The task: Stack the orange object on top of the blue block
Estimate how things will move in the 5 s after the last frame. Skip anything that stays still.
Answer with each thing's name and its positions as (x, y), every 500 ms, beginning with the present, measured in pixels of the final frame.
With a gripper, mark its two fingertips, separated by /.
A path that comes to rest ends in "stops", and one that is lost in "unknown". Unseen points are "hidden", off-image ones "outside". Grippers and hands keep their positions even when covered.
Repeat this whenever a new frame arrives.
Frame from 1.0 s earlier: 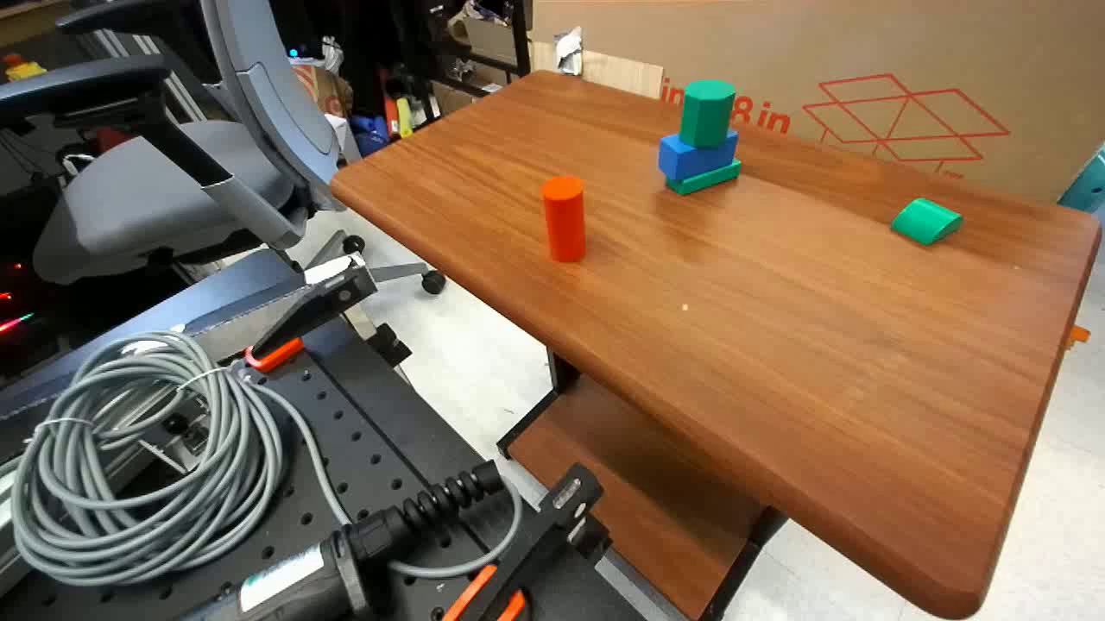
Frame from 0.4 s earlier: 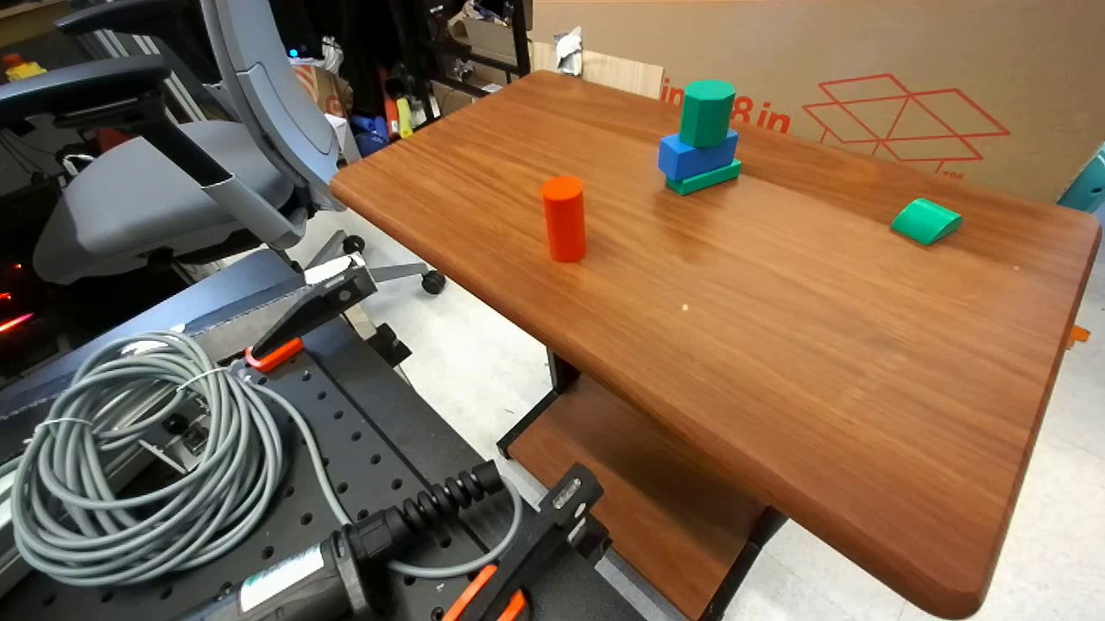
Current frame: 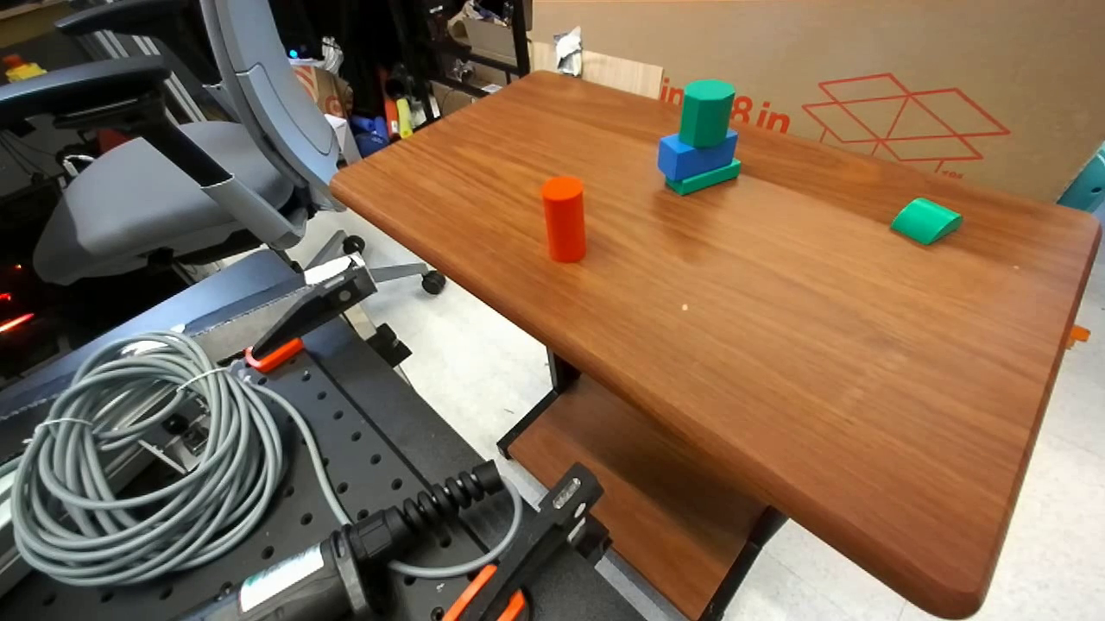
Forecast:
orange cylinder: (565, 219) (565, 219) (565, 219) (565, 219) (565, 219) (561, 218) (540, 210) (557, 152) (606, 29) (670, 1) (713, 5)
gripper: outside outside (605, 83)/(459, 75) (595, 182)/(486, 153) (601, 210)/(506, 178) (594, 232)/(518, 203) (560, 226)/(530, 214) (578, 171)/(546, 161) (636, 42)/(598, 34) outside (736, 20)/(698, 12)

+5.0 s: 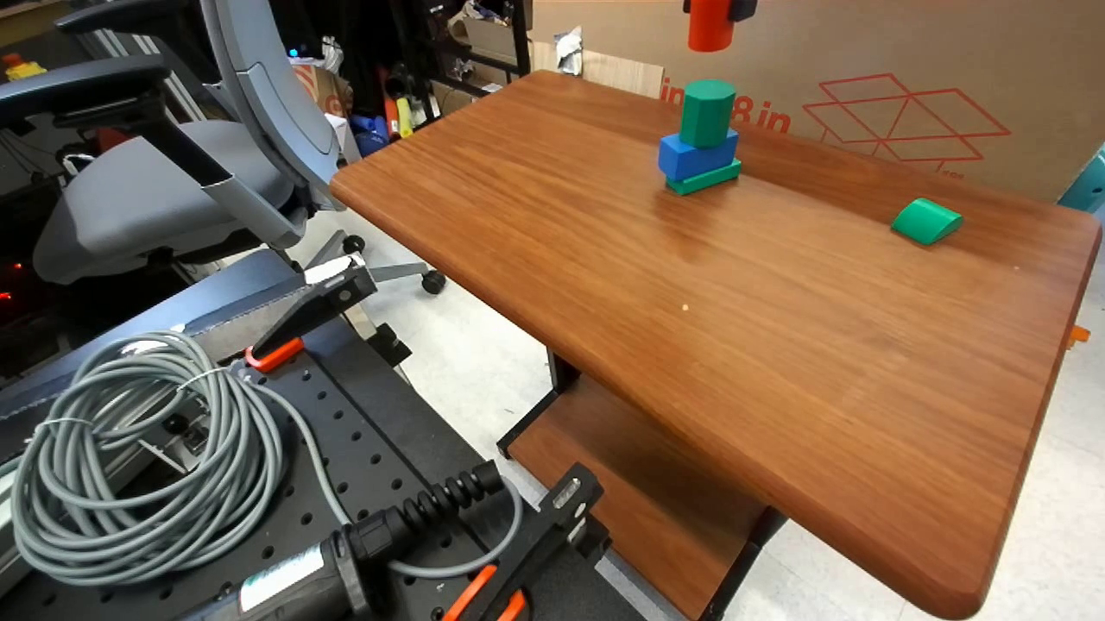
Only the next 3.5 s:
orange cylinder: (713, 5) (721, 20) (710, 31) (710, 35) (710, 42) stops
gripper: (736, 20)/(698, 12) (742, 40)/(707, 32) (730, 50)/(696, 41) (730, 55)/(695, 46) (730, 61)/(695, 52) (738, 68)/(694, 57) (757, 45)/(662, 23) outside

